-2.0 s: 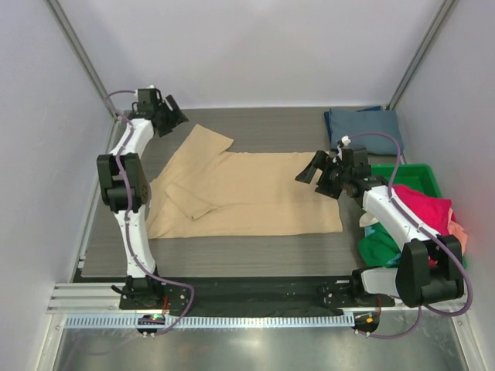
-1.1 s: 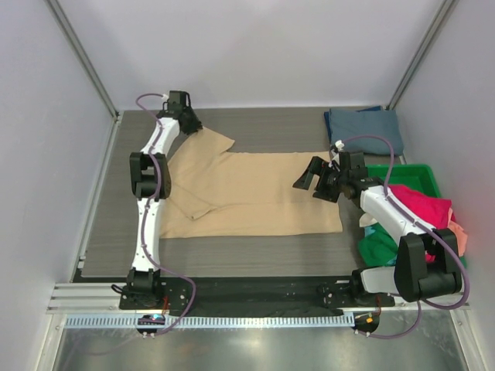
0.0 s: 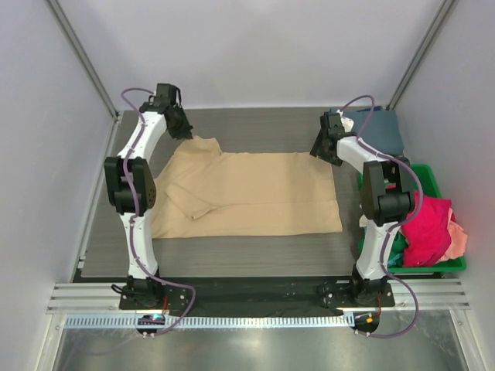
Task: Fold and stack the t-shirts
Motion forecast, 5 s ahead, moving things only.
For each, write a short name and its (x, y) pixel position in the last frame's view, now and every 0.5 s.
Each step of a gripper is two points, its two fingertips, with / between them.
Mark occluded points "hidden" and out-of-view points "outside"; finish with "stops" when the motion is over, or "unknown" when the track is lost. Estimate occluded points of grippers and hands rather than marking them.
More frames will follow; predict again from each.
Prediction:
tan t-shirt: (241, 193) (241, 193) (241, 193) (241, 193) (243, 193) (244, 201) (244, 208) (244, 208) (242, 204) stops
robot's left gripper: (192, 137)/(192, 137) (194, 141)/(194, 141) (194, 144)/(194, 143) (194, 143)/(194, 143) (186, 142)/(186, 142) (173, 167)/(173, 167) (166, 195)/(167, 195) (156, 211)/(170, 202) (173, 217)/(184, 208) (222, 141)/(235, 133) (184, 122)/(206, 112)
robot's right gripper: (317, 156)/(332, 162) (319, 155)/(331, 159) (320, 151)/(330, 154) (323, 152)/(323, 152) (327, 148)/(327, 149) (335, 163)/(335, 163) (336, 185)/(337, 186) (317, 185)/(337, 196) (298, 198)/(316, 206) (220, 255)/(241, 252) (233, 192)/(258, 191)

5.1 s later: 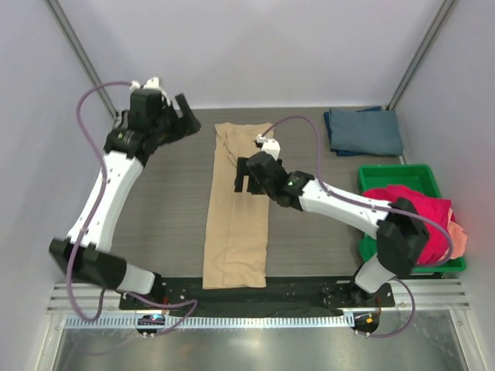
robot's left gripper: (178, 133)/(201, 124) (165, 203)/(188, 197) (163, 203)/(186, 198) (165, 204)/(187, 199) (166, 204)/(188, 199) (167, 205)/(190, 200) (168, 205)/(190, 200) (173, 209)/(194, 203) (196, 250)/(212, 245) (203, 269)/(217, 264) (208, 274)/(218, 269)
robot's right gripper: (235, 183)/(260, 183) (234, 165)/(255, 162) (237, 142)/(255, 143) (236, 135)/(250, 136) (255, 124)/(267, 129) (245, 108)/(263, 118) (251, 112)/(271, 122) (265, 131)/(285, 141) (266, 243)/(289, 248) (264, 268)/(278, 270) (265, 269)/(269, 270)

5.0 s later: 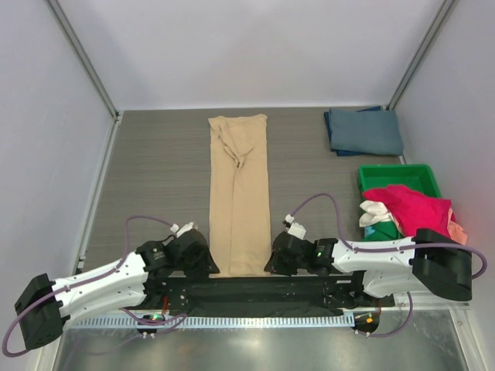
tan t-shirt: (240, 197) (240, 191) (241, 184) (241, 170) (241, 169) stops
robot's left gripper: (209, 274)/(218, 270) (215, 266)/(215, 266) (218, 236)/(218, 235) (209, 201)/(210, 201) (212, 179)/(212, 179) (213, 171)/(213, 171) (207, 155)/(218, 151) (196, 176)/(208, 172) (172, 188)/(186, 186) (171, 191)/(185, 189) (180, 192)/(193, 189)
robot's right gripper: (266, 269)/(269, 270) (271, 273)/(271, 273) (268, 240)/(268, 240) (277, 200)/(277, 200) (274, 177)/(274, 177) (270, 168)/(270, 168) (265, 150)/(281, 154) (259, 173)/(276, 175) (237, 180)/(253, 179) (231, 152)/(246, 151) (265, 156)/(282, 157)

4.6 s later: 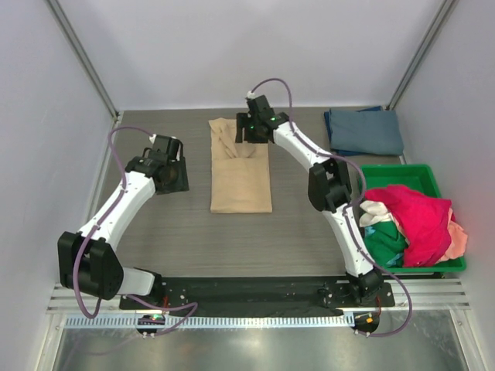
tan t-shirt: (241, 165) (241, 165) (241, 165) (241, 165) (241, 165) (241, 165) (241, 165) (241, 165) (241, 166) (242, 177) (244, 202)
robot's left gripper: (172, 191)/(185, 189) (185, 194)/(198, 191) (198, 212)/(212, 206) (205, 212)/(219, 206) (212, 212)/(219, 208) (216, 210)/(216, 210) (217, 210)/(217, 210) (218, 209)/(218, 209) (218, 209)/(218, 209) (222, 220)/(222, 220) (219, 241)/(219, 241)
robot's right gripper: (237, 142)/(252, 142) (266, 164)/(284, 166) (270, 202)/(286, 205) (266, 199)/(280, 202) (262, 204)/(274, 206) (261, 205)/(272, 207) (261, 206)/(271, 208) (263, 208)/(269, 209) (266, 210)/(267, 210) (271, 216)/(271, 216) (276, 236)/(276, 236)

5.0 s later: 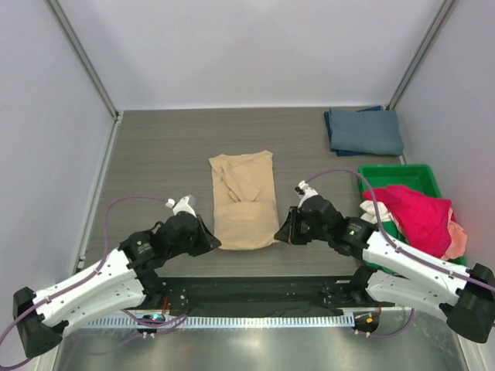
tan t-shirt: (244, 202) (244, 196) (244, 191) (244, 189) (241, 183) (240, 184) (234, 188) (239, 188) (269, 176) (298, 155) (331, 125)
robot's left gripper: (219, 241)/(219, 241) (212, 210)/(213, 210) (210, 183)/(210, 183) (210, 167)/(211, 167) (197, 161)/(212, 154) (181, 173)/(199, 167) (156, 201)/(177, 195) (145, 210)/(169, 202) (142, 206)/(165, 199) stops
robot's right gripper: (276, 236)/(276, 236) (280, 199)/(280, 199) (280, 179)/(280, 179) (276, 164)/(276, 164) (268, 150)/(288, 154) (262, 167)/(281, 171) (248, 166)/(261, 170) (247, 180)/(247, 180) (282, 158)/(283, 158) (307, 136)/(307, 136) (337, 102)/(338, 102)

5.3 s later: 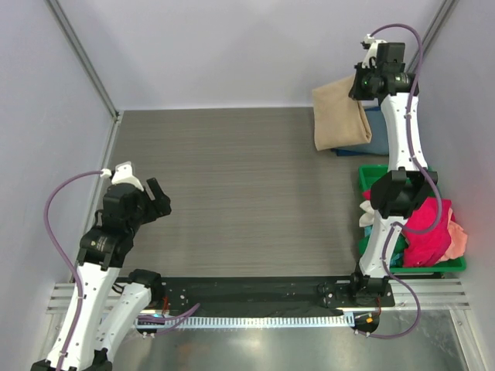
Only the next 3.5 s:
tan t-shirt: (340, 114) (353, 108) (361, 119) (366, 124) (368, 128) stops
robot's right gripper: (351, 94)/(352, 94) (364, 89)/(365, 89) (370, 101)/(371, 101) (381, 107)/(382, 107) (390, 110)/(412, 120) (342, 90)/(366, 99) (286, 188)/(308, 192) (288, 199)/(309, 203)

